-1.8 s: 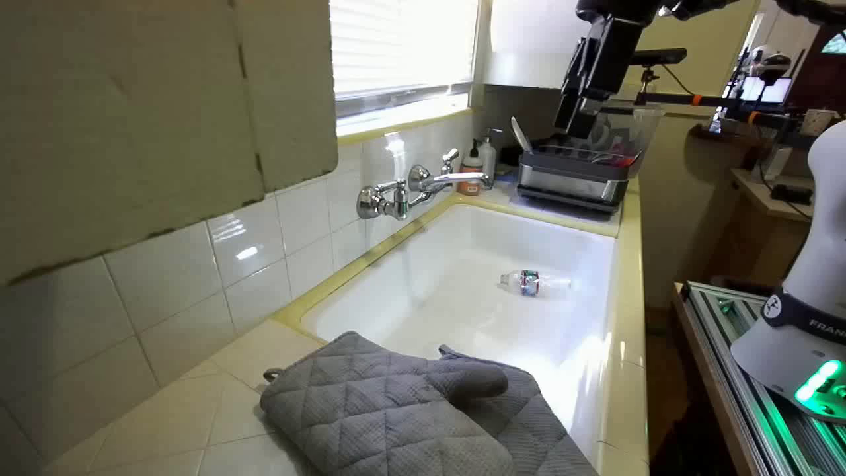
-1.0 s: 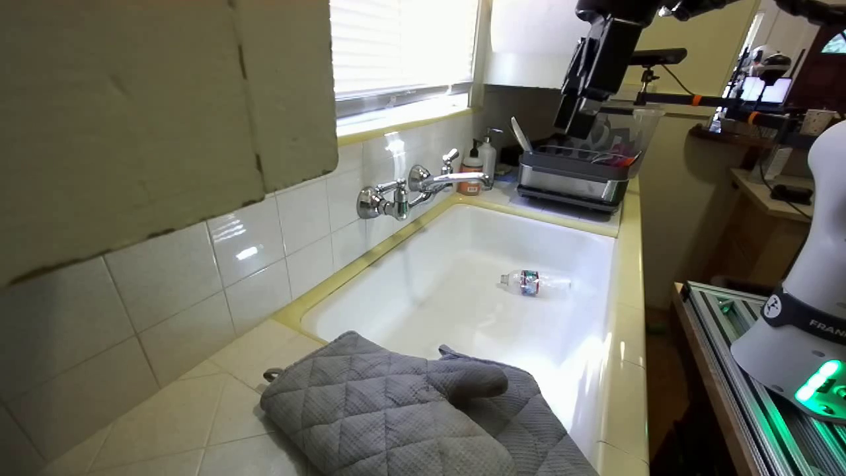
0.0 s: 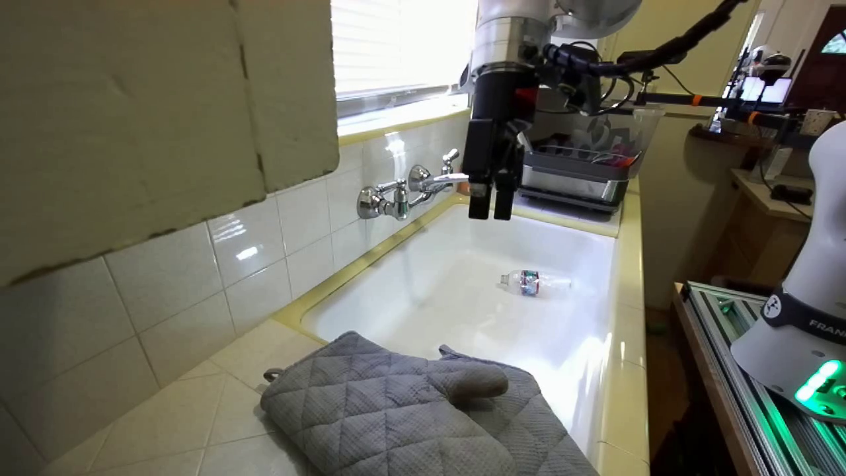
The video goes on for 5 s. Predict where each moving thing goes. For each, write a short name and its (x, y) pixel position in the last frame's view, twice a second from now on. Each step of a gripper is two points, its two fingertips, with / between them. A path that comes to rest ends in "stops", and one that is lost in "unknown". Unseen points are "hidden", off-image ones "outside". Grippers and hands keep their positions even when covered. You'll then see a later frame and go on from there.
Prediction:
grey quilted oven mitt: (390, 415) (390, 415) (390, 415) (390, 415) (389, 416) (386, 417) (383, 419) (380, 412) (378, 399) (379, 380) (399, 335)
gripper: (501, 220)/(480, 220) (496, 222)/(474, 222) (461, 282)/(435, 284) (429, 323)/(400, 325) (411, 349)/(379, 353) (402, 369)/(368, 376) (392, 381)/(367, 387) (373, 380)/(365, 381) (359, 352)/(354, 351) (364, 326)/(360, 324) (383, 278)/(380, 275)

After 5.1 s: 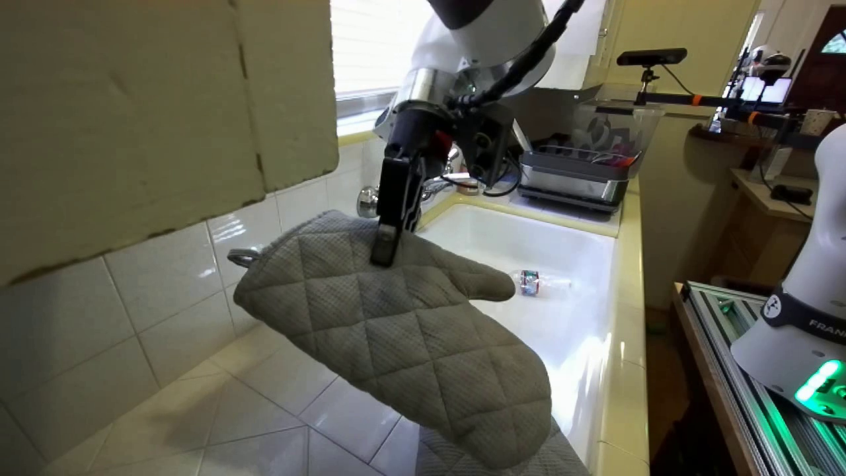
grey quilted oven mitt: (402, 329) (404, 262) (406, 204) (411, 148) (416, 143) (388, 95) (363, 41) (348, 10) hidden hidden hidden
gripper: (386, 271)/(384, 268) (395, 200)/(395, 196) (396, 147)/(396, 142) (393, 77)/(394, 70) (399, 72)/(401, 65) (378, 22)/(378, 14) outside outside outside outside outside

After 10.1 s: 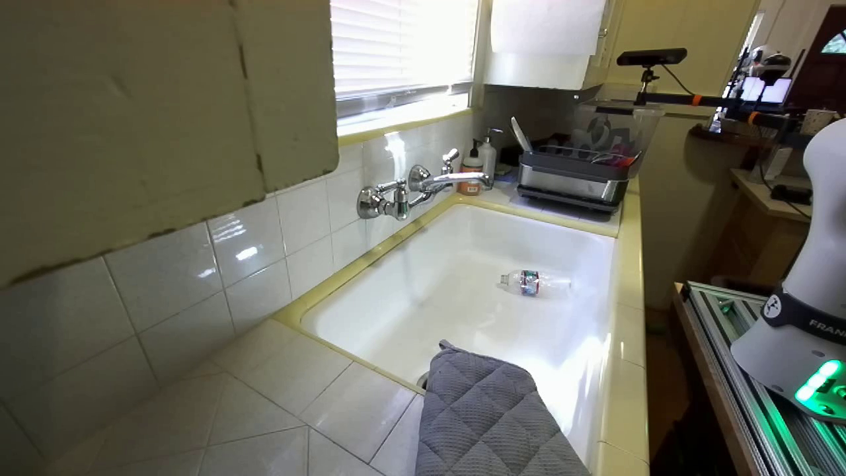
gripper: outside outside outside outside outside outside (446, 3)/outside outside (439, 62)/(441, 61) (449, 102)/(474, 98) (454, 114)/(485, 113)

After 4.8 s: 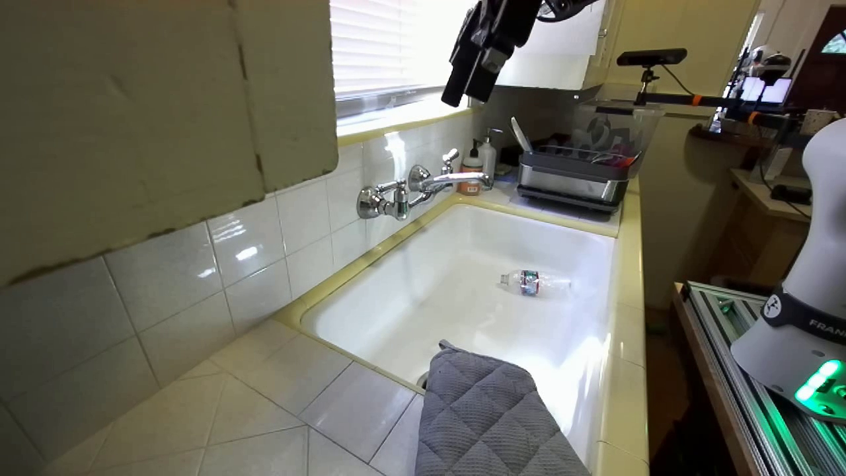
gripper: (449, 105)/(474, 101) (455, 119)/(488, 120) (450, 138)/(485, 147) (471, 176)/(527, 193) (503, 239)/(584, 257) (503, 255)/(584, 272) (503, 316)/(586, 334) (499, 353)/(577, 371) (498, 361)/(575, 379) (498, 366)/(574, 384) (495, 371)/(568, 390)

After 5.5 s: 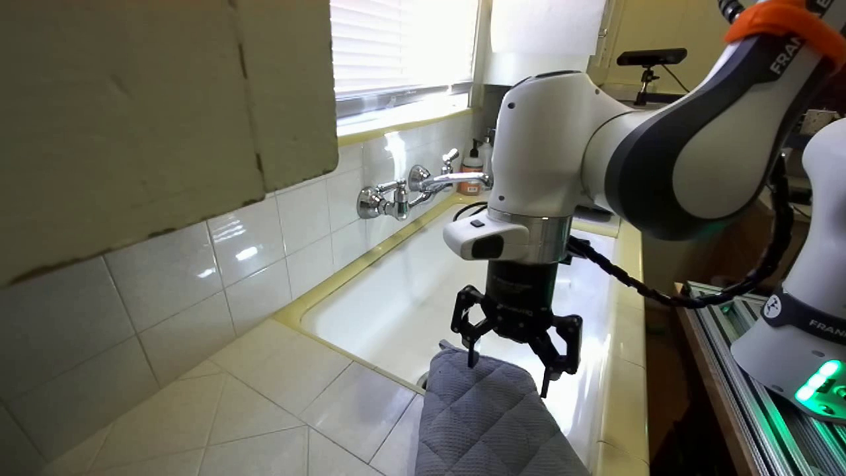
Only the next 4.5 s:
grey quilted oven mitt: (493, 431) (493, 431) (493, 431) (493, 431) (493, 431) (492, 431) (489, 431) (480, 431) (464, 431) (464, 431)
gripper: (475, 365)/(541, 391) (493, 356)/(553, 390) (506, 363)/(566, 396) (512, 362)/(552, 401) (532, 378)/(556, 420) (561, 387)/(574, 431) (534, 381)/(538, 422) (505, 385)/(504, 424) (472, 378)/(472, 419) (479, 377)/(481, 419)

